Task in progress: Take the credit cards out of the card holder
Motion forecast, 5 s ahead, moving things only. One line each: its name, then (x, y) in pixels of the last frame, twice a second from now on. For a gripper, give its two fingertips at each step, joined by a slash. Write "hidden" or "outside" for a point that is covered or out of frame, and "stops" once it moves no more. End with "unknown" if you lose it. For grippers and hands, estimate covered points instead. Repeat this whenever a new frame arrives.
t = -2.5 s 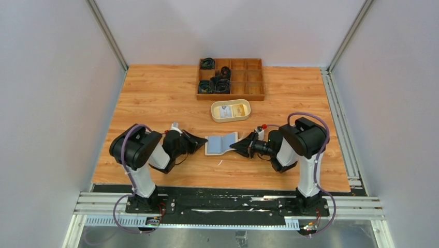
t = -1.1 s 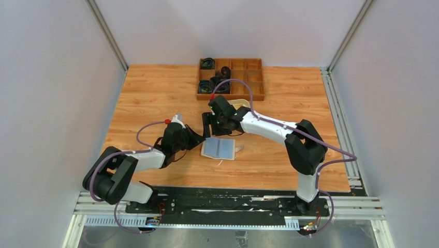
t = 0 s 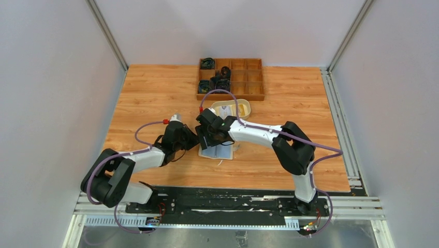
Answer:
white credit card: hidden hidden (216, 145) (213, 145) (213, 146) (211, 146) (210, 144) (216, 143) (223, 124) (227, 101) (227, 102)
robot's left gripper: (202, 139)/(202, 139) (199, 141)/(199, 141) (199, 139)/(199, 139) (198, 139)/(198, 139) (197, 140)/(197, 140) (196, 142)/(196, 142) (196, 141)/(196, 141) (195, 140)/(195, 140) (193, 141)/(193, 141) (192, 141)/(192, 141) (194, 138)/(194, 138)
robot's right gripper: (204, 147)/(217, 142) (209, 149)/(222, 145) (228, 143)/(241, 140) (216, 142)/(228, 138) (212, 144)/(221, 143) (209, 144)/(217, 144) (211, 147)/(212, 147) (215, 146)/(215, 146) (229, 134)/(229, 134) (232, 104)/(232, 104) (231, 104)/(231, 104)

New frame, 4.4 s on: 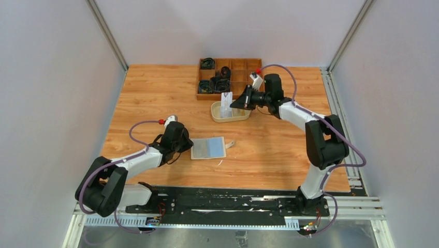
white credit card: (226, 101) (227, 100) (225, 108) (224, 111) (224, 112) hidden hidden hidden hidden (224, 112) (224, 112)
robot's right gripper: (231, 106)/(231, 106) (232, 104)/(232, 104) (228, 113)/(228, 113) (228, 116)/(228, 116) (226, 109)/(232, 110) (200, 132)/(213, 125) (195, 149)/(209, 141) (195, 152)/(209, 144) (196, 152)/(210, 144) (204, 150)/(219, 142) (202, 147)/(217, 139)

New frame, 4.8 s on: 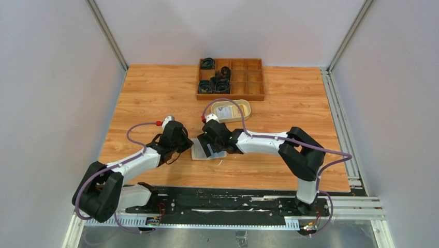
robot's right gripper: (207, 150)/(222, 142) (198, 149)/(213, 141) (195, 151)/(209, 144) (196, 151)/(210, 144) (201, 149)/(216, 142) (207, 147)/(223, 140) (220, 136)/(238, 129) (203, 148)/(215, 140) (203, 155)/(215, 149) (206, 153)/(219, 147) (201, 150)/(213, 149)

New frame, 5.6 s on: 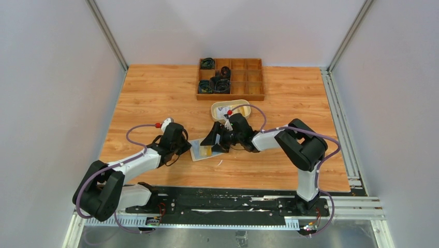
yellow credit card: (206, 148) (203, 148) (207, 149) (207, 150) (211, 148) (213, 147) (211, 146) (207, 141) (202, 146) (209, 147) (218, 141)
robot's right gripper: (202, 145)/(211, 151) (206, 151)/(207, 152) (209, 152)/(209, 152) (209, 152)/(209, 152) (217, 149)/(217, 149) (217, 149)/(217, 149) (216, 148)/(216, 148) (212, 141)/(212, 141) (203, 148)/(203, 148) (211, 148)/(211, 148) (222, 143)/(222, 143)

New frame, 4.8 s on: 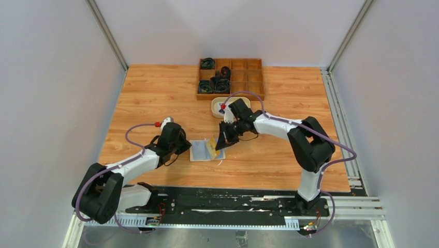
yellow credit card: (213, 148) (217, 137) (216, 140) (221, 143) (228, 127) (233, 104) (235, 99) (237, 105) stops
robot's right gripper: (217, 149)/(217, 149) (223, 133)/(223, 133) (221, 143)/(221, 143) (225, 146)/(225, 146) (235, 139)/(235, 139) (240, 95)/(240, 95) (236, 103)/(236, 103) (240, 108)/(240, 108) (246, 108)/(248, 109) (241, 90)/(251, 91) (205, 152)/(215, 144)

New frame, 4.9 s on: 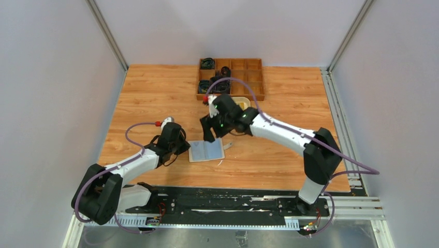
light blue card holder: (206, 150) (207, 150) (207, 150) (206, 149) (208, 144) (209, 138) (209, 136) stops
robot's right gripper: (206, 138)/(217, 131) (193, 152)/(207, 141) (195, 155)/(209, 145) (194, 158)/(207, 147) (201, 154)/(215, 145) (209, 148)/(223, 139) (205, 150)/(219, 140) stops

